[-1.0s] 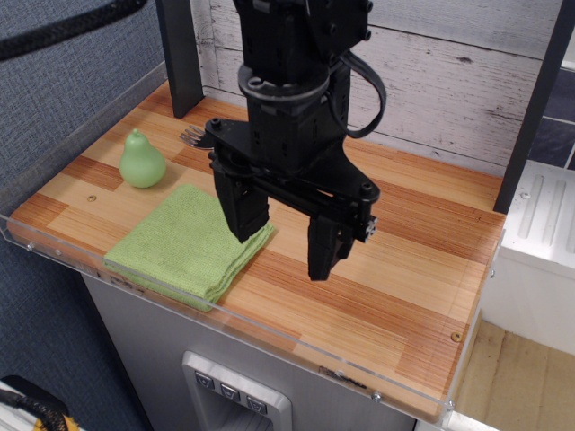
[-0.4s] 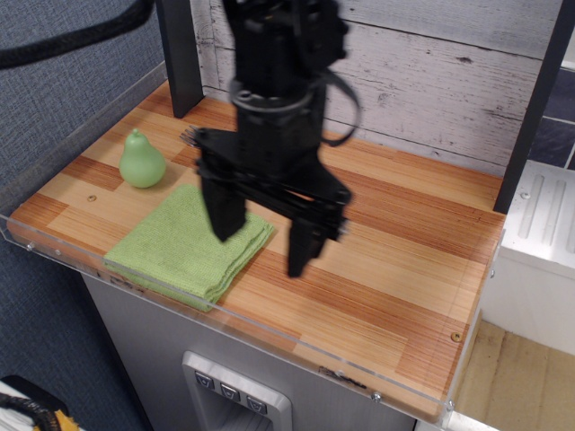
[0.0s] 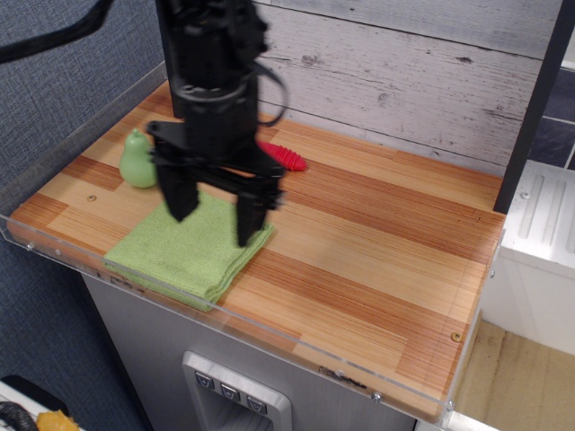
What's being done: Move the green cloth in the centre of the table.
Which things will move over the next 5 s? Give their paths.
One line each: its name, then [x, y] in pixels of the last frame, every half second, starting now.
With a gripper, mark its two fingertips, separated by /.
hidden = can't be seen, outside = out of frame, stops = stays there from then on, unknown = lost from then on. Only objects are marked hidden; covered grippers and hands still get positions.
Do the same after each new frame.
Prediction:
green folded cloth: [191, 245] [191, 245] [191, 244] [223, 252] [277, 264] [324, 254] [356, 233] [366, 221] [370, 216] [377, 220] [385, 221]
black robot gripper: [181, 219]/[243, 245] [172, 227]/[202, 238] [174, 242]/[183, 244] [206, 248]/[216, 251] [258, 258]/[268, 261] [305, 248]/[314, 250] [336, 228]/[346, 232] [347, 216]/[357, 220] [350, 212]/[360, 215] [352, 210]/[370, 213] [340, 184]/[398, 193]

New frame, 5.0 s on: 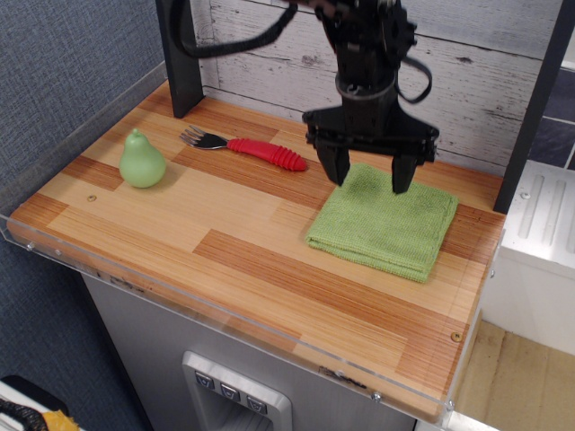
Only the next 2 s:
black robot gripper: [340, 184]/[398, 193] [300, 162]/[363, 174] [248, 138]/[311, 155] [208, 189]/[278, 215] [168, 241]/[244, 275]

